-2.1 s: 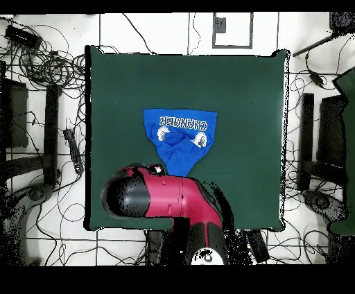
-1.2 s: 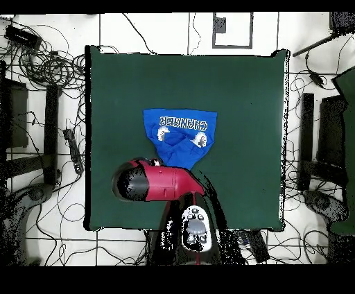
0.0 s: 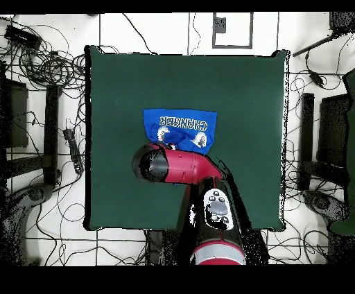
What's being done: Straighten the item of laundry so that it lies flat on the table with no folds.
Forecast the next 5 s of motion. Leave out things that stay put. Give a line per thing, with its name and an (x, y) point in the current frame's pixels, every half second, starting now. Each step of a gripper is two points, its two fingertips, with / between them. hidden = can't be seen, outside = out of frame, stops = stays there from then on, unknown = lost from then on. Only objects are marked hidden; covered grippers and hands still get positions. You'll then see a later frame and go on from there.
gripper: (157, 147)/(169, 146) (161, 143)/(173, 142) (178, 144)/(189, 144) (187, 146)/(198, 146) (185, 148)/(196, 148) (189, 155)/(200, 155) (197, 160)/(207, 160) (195, 160)/(205, 160) (188, 157)/(198, 157) stops

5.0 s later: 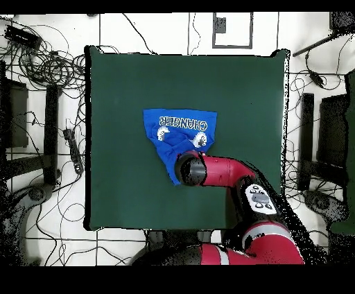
gripper: (186, 157)/(197, 156) (186, 156)/(197, 156) (188, 153)/(199, 152) (189, 150)/(200, 149) (187, 149)/(197, 148) (185, 149)/(196, 148) (186, 149)/(197, 148) (187, 149)/(198, 148) (187, 150)/(198, 149) (187, 151)/(198, 150) (191, 151)/(201, 151)

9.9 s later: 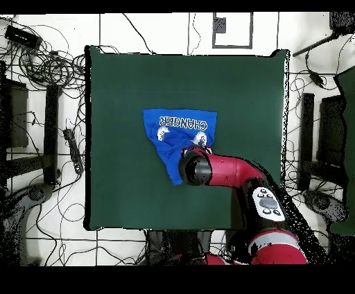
gripper: (192, 149)/(203, 149) (192, 150)/(202, 149) (190, 154)/(200, 153) (192, 155)/(202, 155) (197, 157)/(197, 157) (197, 157)/(197, 157) (195, 156)/(195, 156) (192, 156)/(192, 156) (193, 155)/(193, 155) (188, 156)/(199, 154) (189, 156)/(199, 154)

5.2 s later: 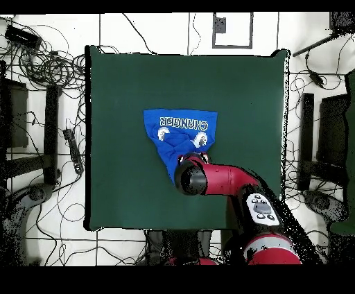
blue printed T-shirt: (180, 140) (180, 140) (180, 140) (180, 140) (179, 140) (178, 141) (175, 144) (172, 147) (168, 151) (164, 154) (164, 154)
gripper: (190, 155)/(197, 155) (194, 155)/(194, 155) (194, 156)/(194, 156) (187, 156)/(187, 156) (179, 155)/(179, 155) (160, 163)/(160, 163) (142, 174)/(142, 174) (137, 184)/(137, 184) (125, 190)/(125, 190) (123, 191)/(126, 191) (120, 188)/(130, 189)

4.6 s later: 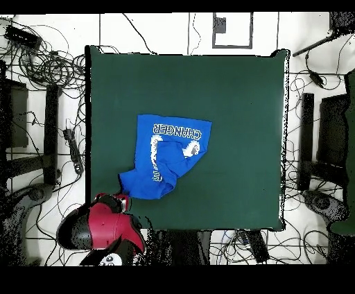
gripper: (123, 190)/(127, 191) (120, 188)/(130, 189) (122, 184)/(133, 186) (140, 173)/(151, 177) (153, 154)/(164, 158) (164, 140)/(175, 143) (165, 138)/(176, 141) (156, 139)/(167, 141) (153, 141)/(164, 143) (158, 144)/(168, 146) (158, 144)/(169, 146)

